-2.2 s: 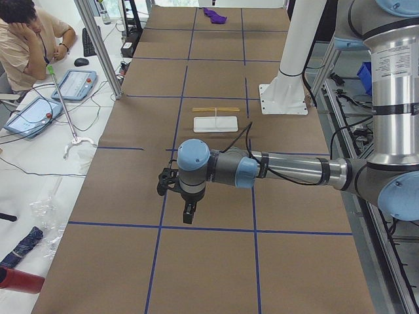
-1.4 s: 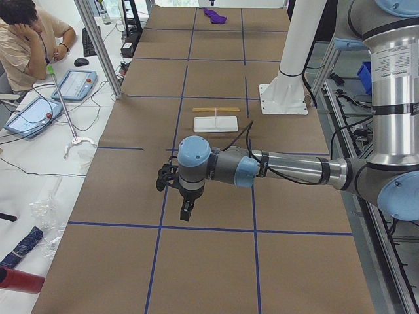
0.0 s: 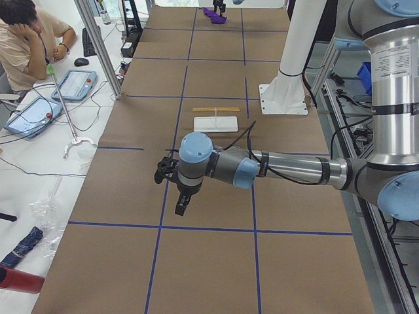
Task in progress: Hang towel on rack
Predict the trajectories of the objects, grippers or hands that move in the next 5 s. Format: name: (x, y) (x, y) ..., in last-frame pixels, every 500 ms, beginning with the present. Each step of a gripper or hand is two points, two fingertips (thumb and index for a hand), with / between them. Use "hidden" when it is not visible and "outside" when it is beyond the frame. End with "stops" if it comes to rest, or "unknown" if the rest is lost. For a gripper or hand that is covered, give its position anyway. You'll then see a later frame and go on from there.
purple towel: (215, 17) (215, 17) (215, 17) (215, 17) (210, 23) (205, 30) (200, 37) (200, 48) (201, 59) (201, 66) (201, 68)
left gripper: (179, 215)/(181, 211) (179, 213)/(181, 209) (179, 211)/(181, 207) (179, 209)/(181, 206) (170, 184)/(172, 181) (160, 158)/(163, 155) (150, 132)/(153, 129) (162, 109)/(164, 107) (176, 87)/(179, 84) (187, 72)/(189, 69) (191, 69)/(192, 66)
right gripper: (215, 14)/(222, 16) (217, 15)/(223, 17) (219, 17)/(223, 17) (221, 18)/(224, 18) (214, 16)/(217, 17) (206, 15)/(209, 15) (199, 13)/(201, 14) (200, 21)/(202, 22) (201, 30)/(203, 31) (202, 36)/(205, 37) (204, 36)/(206, 36)

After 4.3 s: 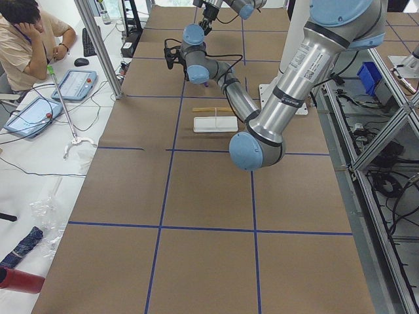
purple towel: (202, 65) (201, 67) (200, 69) (200, 70) (199, 72) (198, 73) (201, 78) (204, 86) (209, 101) (211, 111) (210, 113)
left gripper: (185, 73)/(187, 71) (189, 70)/(191, 67) (193, 67)/(195, 64) (196, 64)/(198, 61) (198, 64)/(200, 61) (200, 64)/(202, 61) (205, 65)/(207, 63) (208, 75)/(211, 73) (209, 99)/(211, 97) (209, 117)/(211, 114) (203, 125)/(205, 121)
right gripper: (202, 36)/(204, 37) (203, 36)/(206, 36) (204, 36)/(207, 36) (206, 35)/(208, 36) (206, 35)/(209, 36) (207, 35)/(209, 36) (205, 37)/(208, 38) (202, 36)/(206, 38) (200, 30)/(205, 34) (199, 25)/(204, 31) (201, 23)/(205, 28)
human hand on the left: (27, 27)/(22, 23) (27, 27)/(22, 23) (27, 27)/(22, 23) (27, 26)/(22, 22) (26, 24)/(21, 20) (25, 22)/(20, 17) (31, 23)/(33, 19) (33, 24)/(37, 20) (28, 24)/(32, 20) (26, 24)/(28, 19) (26, 23)/(28, 18)

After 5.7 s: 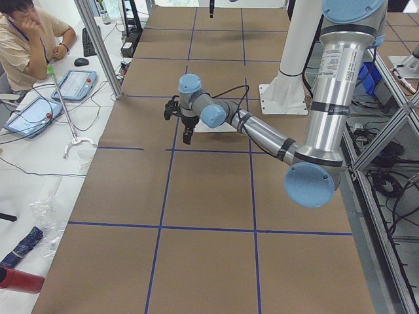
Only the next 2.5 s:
left gripper: (187, 144)/(187, 140) (187, 176)/(188, 172) (188, 209)/(189, 204) (189, 219)/(190, 215) (189, 224)/(190, 219) (190, 230)/(191, 224)
right gripper: (211, 16)/(211, 18) (212, 12)/(213, 14) (213, 7)/(214, 9) (213, 6)/(214, 8) stops

